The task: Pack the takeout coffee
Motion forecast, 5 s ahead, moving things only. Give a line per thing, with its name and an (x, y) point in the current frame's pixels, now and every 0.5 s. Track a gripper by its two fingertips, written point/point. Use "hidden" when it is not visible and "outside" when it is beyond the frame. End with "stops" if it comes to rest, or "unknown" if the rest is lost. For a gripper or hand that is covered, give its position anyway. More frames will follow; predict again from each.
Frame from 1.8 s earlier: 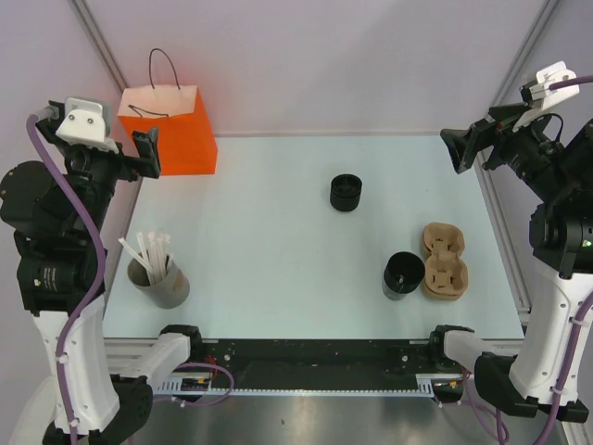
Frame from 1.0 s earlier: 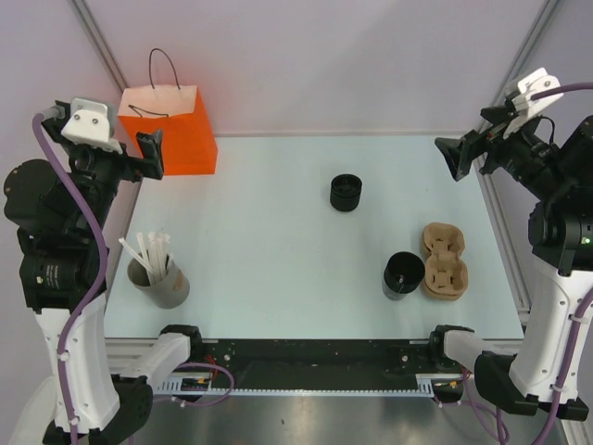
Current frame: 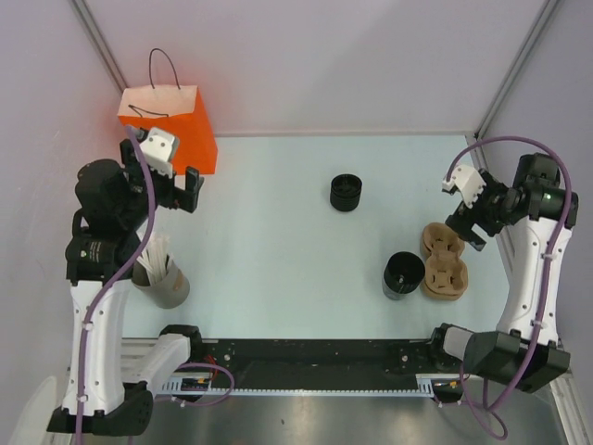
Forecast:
brown pulp cup carrier: (445, 260) (445, 260) (445, 260) (445, 260) (445, 259) (446, 257) (452, 245) (457, 216) (460, 182) (451, 182) (448, 185)
robot's left gripper: (164, 160)/(202, 177) (169, 166)/(206, 184) (172, 168)/(209, 186) (175, 170)/(210, 188) (177, 170)/(212, 188) (178, 172)/(213, 190) (178, 171)/(213, 189) (163, 137)/(201, 154) (159, 103)/(195, 114) (117, 92)/(157, 105) (115, 82)/(148, 109)
robot's right gripper: (460, 236)/(479, 205) (445, 254)/(458, 230) (441, 264)/(454, 241) (440, 262)/(451, 242) (441, 261)/(447, 252) (446, 253)/(449, 250) (453, 245)/(455, 242) (464, 212)/(469, 209) (467, 181)/(472, 179) (458, 181)/(463, 178) (456, 185)/(461, 182)

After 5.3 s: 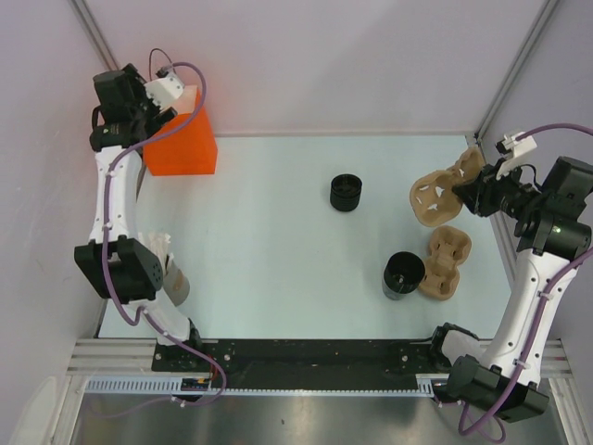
orange paper bag: (170, 132) (170, 132) (170, 132) (186, 134) (245, 152) (282, 177) (288, 201) (291, 214) (293, 225) stops
robot's left gripper: (118, 88)/(146, 116) (123, 97)/(143, 118) (138, 103)/(145, 112) (160, 110)/(160, 110) (229, 121)/(229, 121) (256, 142)/(256, 142) (260, 151)/(260, 151) (279, 186)/(279, 186) (286, 190)/(287, 193) (284, 168)/(298, 211) (257, 109)/(283, 146)

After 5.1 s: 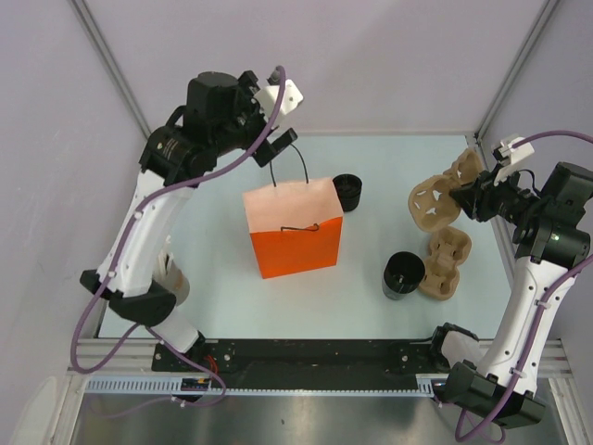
orange paper bag: (293, 226) (293, 226) (292, 221) (291, 211) (289, 204) stops
brown pulp cup carrier: (445, 191) (445, 191) (444, 191) (436, 189) (394, 173) (332, 155) (303, 166) (297, 179) (297, 182) (294, 185) (292, 189)
robot's left gripper: (256, 105)/(281, 141) (271, 124)/(287, 152) (283, 142)/(284, 144) (267, 138)/(267, 138) (265, 147)/(265, 147) (266, 144)/(266, 144) (266, 141)/(266, 141) (264, 138)/(264, 138) (263, 138)/(263, 138) (265, 141)/(265, 141) (256, 138)/(256, 138)
robot's right gripper: (452, 191)/(459, 187) (452, 191)/(459, 187) (452, 191)/(459, 187) (446, 190)/(453, 186) (398, 166)/(403, 159) (335, 149)/(338, 143) (305, 159)/(307, 155) (301, 174)/(303, 171) (302, 179)/(305, 175) (301, 180)/(305, 176) (297, 186)/(301, 181)

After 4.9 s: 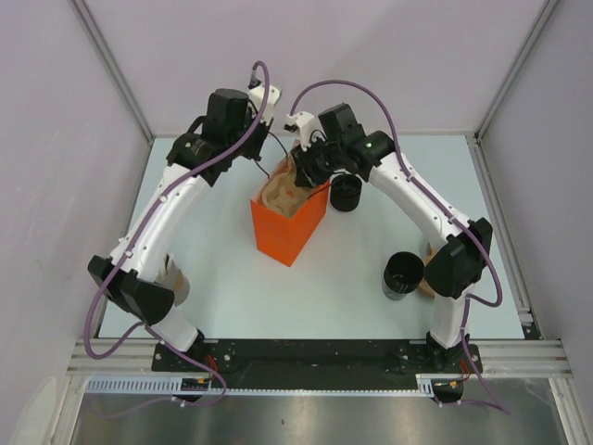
orange paper bag: (289, 205) (292, 204) (295, 202) (297, 207) (298, 207) (301, 206) (304, 201) (300, 198) (298, 208) (292, 210) (271, 196)
brown pulp cup carrier: (291, 187) (295, 193) (298, 198) (302, 202) (302, 202) hidden hidden hidden hidden hidden (269, 206)
robot's left gripper: (260, 140)/(260, 140) (262, 136)/(262, 136) (265, 134)/(265, 134) (260, 133)/(260, 133) (260, 132)/(260, 132) (262, 129)/(262, 129) (260, 121)/(260, 121) (264, 121)/(264, 121) (260, 128)/(260, 128) (252, 133)/(252, 133) (238, 131)/(238, 131)
robot's right gripper: (297, 183)/(301, 179) (300, 189)/(304, 184) (303, 197)/(307, 193) (305, 206)/(309, 201) (306, 208)/(310, 204) (308, 218)/(311, 214) (309, 224)/(312, 220) (304, 231)/(315, 215) (303, 230)/(315, 207) (305, 229)/(314, 203) (308, 221)/(315, 189)

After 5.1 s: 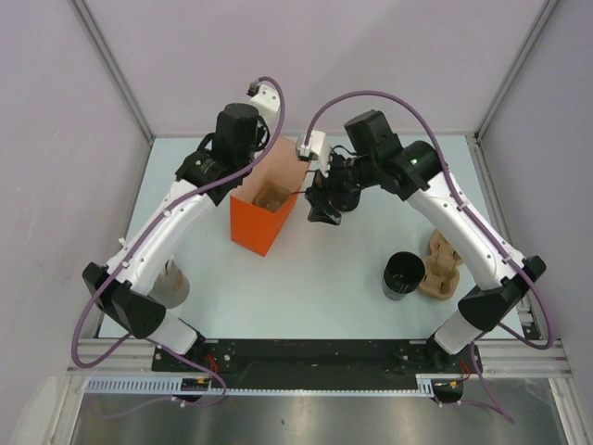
orange paper bag: (269, 195) (257, 193) (257, 193) (257, 193) (257, 193) (257, 193) (257, 193) (258, 194) (264, 185) (274, 203) (275, 204)
brown pulp cup carrier: (269, 206) hidden hidden hidden hidden hidden hidden hidden hidden (277, 221) hidden
robot's left gripper: (237, 131)/(237, 131) (216, 124)/(236, 132) (222, 116)/(247, 130) (203, 119)/(231, 131) (182, 122)/(218, 136) (183, 127)/(217, 141) (198, 130)/(208, 134) (212, 132)/(212, 132) (215, 111)/(215, 111) (230, 158)/(230, 158) (221, 122)/(221, 122)
robot's right gripper: (309, 217)/(318, 185) (320, 198)/(332, 165) (323, 192)/(338, 162) (311, 183)/(322, 151) (291, 174)/(299, 149) (286, 167)/(290, 151) (287, 164)/(287, 163) (284, 169)/(284, 169) (290, 148)/(290, 148) (305, 199)/(305, 199) (302, 153)/(302, 153)

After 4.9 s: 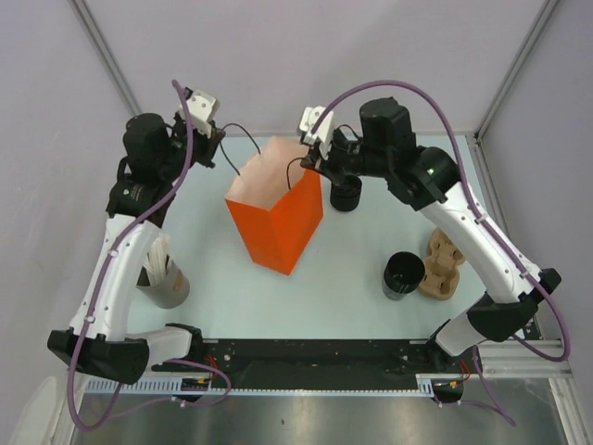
orange paper bag: (276, 203) (270, 208) (266, 209) (258, 202) (248, 193) (220, 175) (196, 170) (178, 172) (170, 173) stops
robot's left gripper: (224, 131)/(224, 131) (228, 149)/(228, 149) (226, 146)/(226, 146) (217, 138)/(217, 138) (199, 130)/(199, 130) (170, 117)/(170, 117) (143, 118)/(143, 118) (124, 115)/(125, 115) (105, 115)/(144, 113) (133, 106)/(177, 113) (201, 156)/(234, 178)
robot's right gripper: (302, 163)/(302, 163) (305, 195)/(305, 195) (299, 202)/(304, 185) (299, 196)/(310, 157) (317, 192)/(330, 155) (326, 190)/(341, 155) (333, 189)/(348, 156) (333, 188)/(349, 155) (343, 183)/(361, 152) (375, 180)/(398, 155) (414, 194)/(443, 175)

